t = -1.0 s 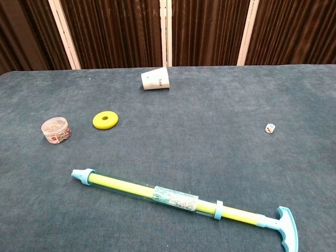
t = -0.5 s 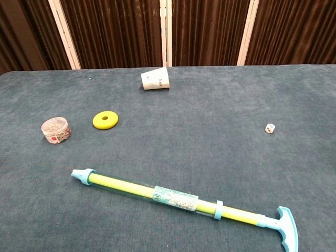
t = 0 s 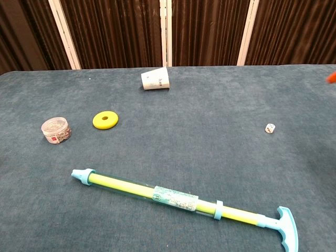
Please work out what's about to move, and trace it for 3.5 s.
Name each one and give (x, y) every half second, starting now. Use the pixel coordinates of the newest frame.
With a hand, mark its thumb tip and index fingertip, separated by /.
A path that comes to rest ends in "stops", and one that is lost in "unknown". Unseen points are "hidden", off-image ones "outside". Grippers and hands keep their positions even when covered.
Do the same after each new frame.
small white die: (270, 129) (270, 129) (270, 129) (270, 129) (270, 128) (270, 125) (271, 102) (279, 160)
robot hand: (335, 117)/(328, 81) (269, 124)/(261, 99) (260, 129)/(256, 111) (266, 130)/(264, 116) (269, 130)/(268, 120) (270, 128)/(270, 120) (272, 106)/(271, 97) (291, 98)/(281, 72)

